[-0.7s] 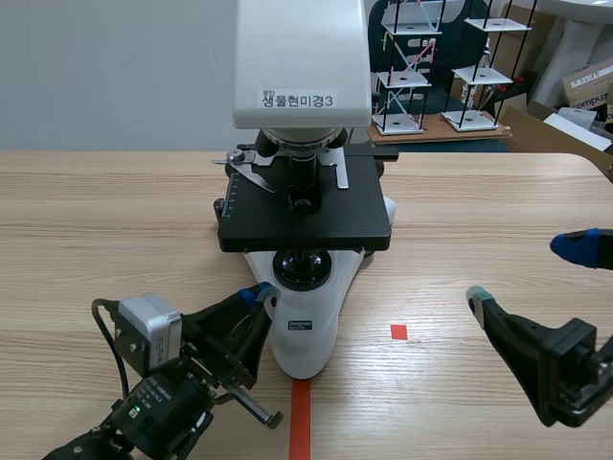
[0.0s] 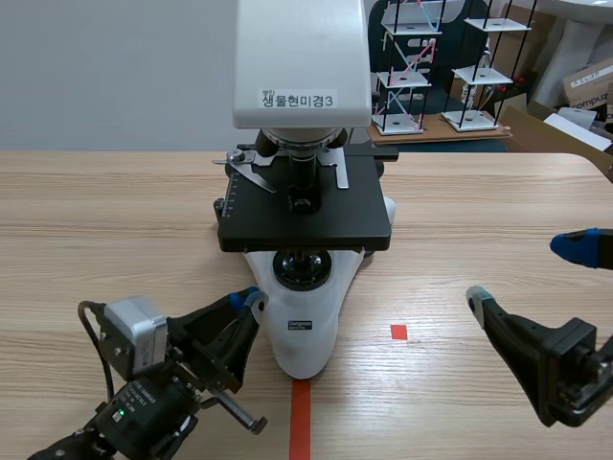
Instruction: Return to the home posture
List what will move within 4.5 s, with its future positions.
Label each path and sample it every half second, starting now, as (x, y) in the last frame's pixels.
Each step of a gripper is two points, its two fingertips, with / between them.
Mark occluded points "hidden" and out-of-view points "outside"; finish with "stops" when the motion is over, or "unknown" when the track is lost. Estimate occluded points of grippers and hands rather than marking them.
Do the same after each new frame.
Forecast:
left gripper: (257, 289)/(264, 297) (160, 275)/(183, 301) (64, 260)/(102, 304) (37, 248)/(91, 312) (27, 238)/(97, 321) (17, 227)/(102, 330) stops

